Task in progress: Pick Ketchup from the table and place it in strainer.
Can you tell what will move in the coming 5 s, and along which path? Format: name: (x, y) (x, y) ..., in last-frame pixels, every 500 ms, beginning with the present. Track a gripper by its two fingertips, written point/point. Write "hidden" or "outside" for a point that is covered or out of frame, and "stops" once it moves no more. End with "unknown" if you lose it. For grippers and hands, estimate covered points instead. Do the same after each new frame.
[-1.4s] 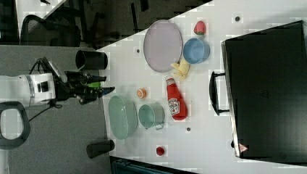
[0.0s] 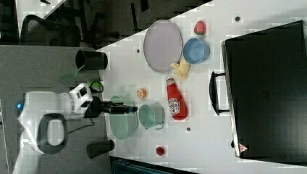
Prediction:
red ketchup bottle: (176, 100) (176, 100) (176, 100) (177, 100) (161, 99) (141, 99) (122, 99) (109, 112) (102, 123) (117, 120) (122, 121)
black robot gripper: (137, 109)/(124, 104) (151, 103)/(143, 101) (167, 104)/(161, 103) (182, 106)/(176, 104) (169, 106)/(163, 105) (149, 106)/(143, 106) (129, 106)/(123, 107) (116, 119)/(112, 119) (107, 130)/(104, 130) (118, 127)/(115, 128) (117, 123)/(109, 122)

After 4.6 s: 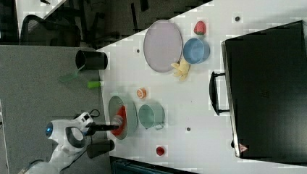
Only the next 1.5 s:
black robot gripper: (119, 127)/(116, 127) (116, 122)/(109, 122) (113, 113)/(103, 109) (111, 106)/(99, 98)

